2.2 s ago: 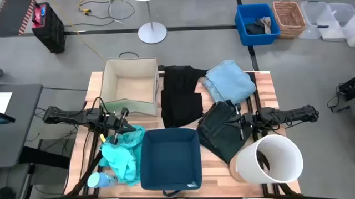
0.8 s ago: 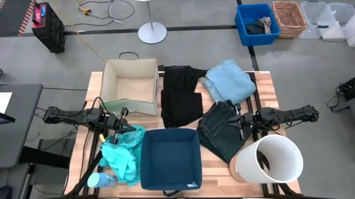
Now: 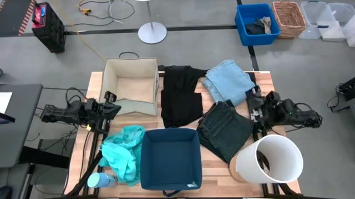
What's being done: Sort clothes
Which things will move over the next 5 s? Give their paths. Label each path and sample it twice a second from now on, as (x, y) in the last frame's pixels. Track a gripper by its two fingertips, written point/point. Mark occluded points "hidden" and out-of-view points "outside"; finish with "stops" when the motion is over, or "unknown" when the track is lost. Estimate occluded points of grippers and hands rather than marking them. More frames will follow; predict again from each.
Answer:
robot's left gripper: (122, 107)/(122, 107) (120, 94)/(120, 94) (123, 84)/(123, 84) (143, 91)/(143, 91) (147, 92)/(147, 92) (147, 92)/(147, 92) stops
robot's right gripper: (245, 93)/(244, 92) (249, 73)/(249, 72) (232, 60)/(232, 59) (218, 71)/(219, 70) (213, 89)/(214, 89) (214, 106)/(218, 103) (219, 114)/(225, 107) (231, 118)/(236, 111) (230, 124)/(236, 117) (231, 122)/(239, 118) (228, 122)/(234, 117)

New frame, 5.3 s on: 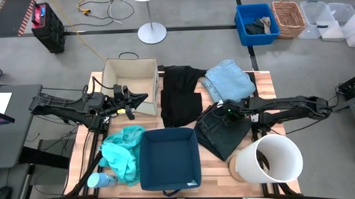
dark denim jeans: (222, 129) (219, 125) (217, 121) (214, 117) (206, 104) (201, 101) (201, 104) (208, 111) (213, 118) (214, 124) (215, 123)
robot's right gripper: (229, 121)/(232, 119) (229, 118)/(229, 118) (224, 110)/(224, 110) (219, 100)/(219, 100) (215, 86)/(215, 86) (215, 85)/(215, 85) (209, 89)/(209, 89) (216, 93)/(216, 93) (214, 104)/(214, 104) (216, 113)/(216, 113) (214, 106)/(220, 101)

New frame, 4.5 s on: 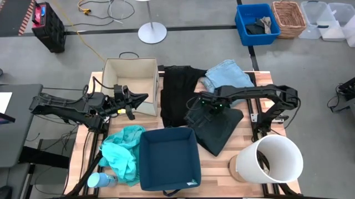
robot's right gripper: (216, 113)/(216, 113) (214, 106)/(220, 101) (216, 106)/(223, 98) (218, 103)/(225, 95) (219, 100)/(226, 94) (215, 104)/(221, 97) (214, 107)/(219, 100) (216, 105)/(217, 104) (219, 102)/(219, 102) (219, 103)/(222, 100) (218, 104)/(225, 97)

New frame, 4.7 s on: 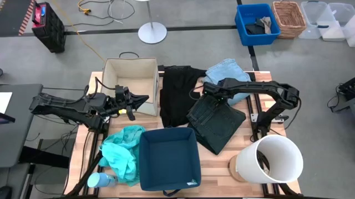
dark denim jeans: (215, 123) (215, 123) (215, 123) (214, 123) (214, 123) (210, 114) (205, 101) (201, 88) (200, 82) (200, 88) (194, 112)
robot's right gripper: (218, 104)/(224, 97) (218, 105)/(224, 99) (216, 108)/(218, 106) (216, 107)/(217, 107) (216, 104)/(217, 103) (216, 93)/(216, 93) (215, 80)/(216, 79) (214, 62)/(214, 61) (214, 50)/(215, 50) (206, 58)/(206, 58) (188, 87)/(187, 86)

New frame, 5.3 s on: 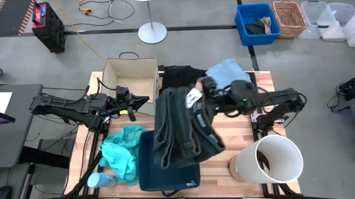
dark denim jeans: (186, 128) (180, 141) (174, 153) (168, 166) (168, 162) (170, 155) stops
robot's right gripper: (172, 104)/(171, 103) (159, 138)/(158, 136) (151, 149)/(150, 148) (163, 148)/(163, 147) (169, 146)/(169, 145) (171, 152)/(175, 146) (173, 147)/(173, 143) (175, 148)/(175, 148) (177, 150)/(177, 150) (173, 141)/(173, 141) (177, 101)/(178, 99)

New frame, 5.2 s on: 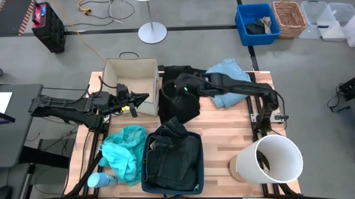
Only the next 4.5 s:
black garment: (180, 96) (180, 96) (180, 96) (180, 96) (180, 96) (180, 96) (179, 94) (177, 89) (177, 95) (179, 140)
robot's right gripper: (177, 92)/(178, 90) (174, 98)/(178, 93) (174, 96)/(179, 91) (170, 97)/(175, 91) (170, 103)/(175, 97) (172, 110)/(176, 106) (174, 106)/(175, 106) (173, 85)/(173, 85) (177, 79)/(177, 79) (188, 130)/(188, 130)

